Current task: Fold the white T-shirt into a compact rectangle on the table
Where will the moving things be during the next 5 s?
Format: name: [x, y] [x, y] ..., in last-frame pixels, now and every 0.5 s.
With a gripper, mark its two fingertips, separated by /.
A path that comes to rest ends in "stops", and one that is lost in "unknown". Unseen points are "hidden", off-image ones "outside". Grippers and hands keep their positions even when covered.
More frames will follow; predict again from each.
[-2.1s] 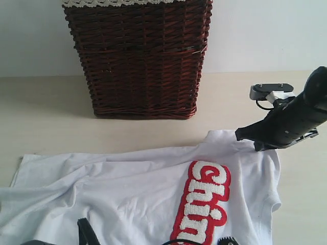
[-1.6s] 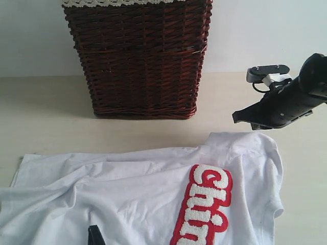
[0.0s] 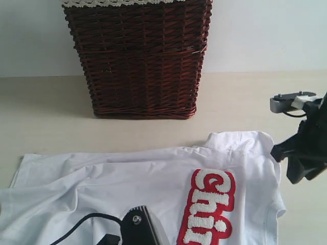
white T-shirt with red lettering: [151, 198] [151, 198] [149, 197] [149, 196] [150, 195] [150, 195] [150, 195] [156, 195] [166, 194] [174, 191] [177, 189]
robot's left gripper: outside outside outside outside outside outside outside outside outside outside [107, 218]/[107, 218]
robot's right gripper: [287, 179]/[303, 176] [254, 192]/[270, 186] [255, 153]/[256, 153] [208, 139]/[225, 134] [232, 168]/[250, 161] outside outside outside outside outside [309, 169]/[324, 161]

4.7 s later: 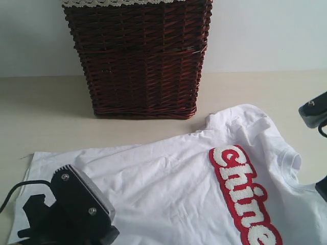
white T-shirt with red lettering: [177, 189] [177, 189] [175, 189] [168, 186] [165, 185] stops
robot's left gripper: [118, 238]/[118, 239] [92, 204]/[92, 204] [67, 190]/[67, 190] [60, 149]/[61, 149] [67, 129]/[68, 129] [122, 231]/[122, 231] [131, 210]/[131, 210] outside outside outside outside
robot's right gripper: outside [281, 162]/[281, 162] [257, 143]/[257, 143] [240, 110]/[241, 110] [239, 107]/[239, 106] [274, 131]/[274, 131] [256, 125]/[261, 125] [255, 89]/[259, 89] [286, 51]/[292, 51] outside outside

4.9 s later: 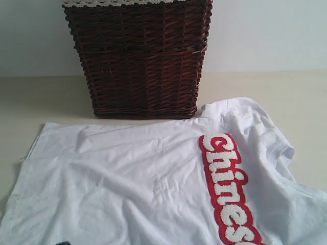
robot's left gripper: outside [155, 153]/[159, 156] [60, 121]/[60, 121] [60, 124]/[61, 124] [60, 124]/[61, 124] [60, 124]/[61, 124] [61, 124]/[61, 124] [61, 124]/[61, 124] [61, 125]/[61, 125] [60, 129]/[60, 129] [60, 128]/[60, 128]
robot's right gripper: outside [306, 57]/[313, 57] outside/[282, 215] outside outside [252, 230]/[252, 227] [226, 158]/[225, 130] [226, 136]/[234, 104] [236, 201]/[247, 175] outside [270, 195]/[282, 171]

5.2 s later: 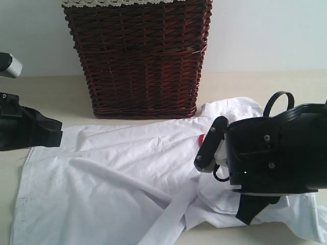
white T-shirt with red lettering: [163, 178] [163, 178] [163, 178] [163, 178] [163, 178] [163, 178] [163, 178] [165, 179] [167, 182] stops
robot's left gripper: [60, 128]/[60, 128] [60, 128]/[60, 128] [60, 128]/[60, 128] [60, 128]/[60, 128] [60, 128]/[60, 128] [60, 128]/[60, 128] [60, 128]/[60, 128] [60, 128]/[60, 128] [59, 127]/[60, 127] [64, 142]/[65, 142] [105, 227]/[105, 227]
robot's right gripper: [265, 183]/[277, 159] [257, 176]/[266, 149] [241, 227]/[244, 196] [250, 223]/[252, 195] [247, 225]/[248, 213] [199, 217]/[211, 187] [214, 198]/[218, 190] [214, 201]/[216, 198] outside outside [259, 161]/[260, 161]

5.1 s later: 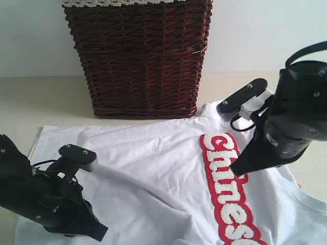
robot's left gripper: [98, 229]/[98, 229] [62, 218]/[62, 218] [55, 175]/[55, 175] [53, 193]/[53, 193] [66, 184]/[66, 184] [90, 171]/[90, 171] [90, 177]/[90, 177] [89, 175]/[89, 175] [89, 175]/[89, 175] [91, 154]/[101, 164] [104, 120]/[133, 158]
robot's right gripper: [269, 154]/[269, 154] [256, 128]/[257, 128] [265, 150]/[269, 149] [271, 142]/[274, 141] [279, 139]/[290, 135] [314, 215]/[319, 211] outside [282, 182]/[288, 179] [307, 192]/[309, 191] [290, 143]/[310, 132] [278, 120]/[303, 113]

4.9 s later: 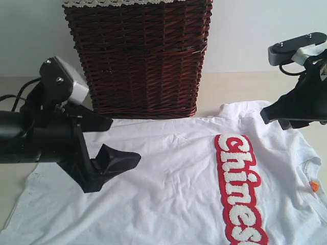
robot's left gripper: [112, 126]/[139, 161] [1, 142]/[19, 188] [52, 152]/[47, 177] [24, 122]/outside [41, 149]/[16, 202] [44, 168]/[23, 216] [45, 171]/[23, 216] [41, 182]/[15, 228] [44, 160]/[24, 207] [45, 177]/[22, 222] [45, 177]/[22, 222]
robot's right gripper: [280, 125]/[304, 118] [270, 117]/[295, 112] [268, 115]/[292, 110] [268, 115]/[292, 109] [268, 114]/[291, 109] [267, 113]/[291, 108] [267, 113]/[290, 107] [267, 113]/[291, 108] [267, 114]/[291, 108] [267, 114]/[291, 108] [268, 112]/[290, 103]

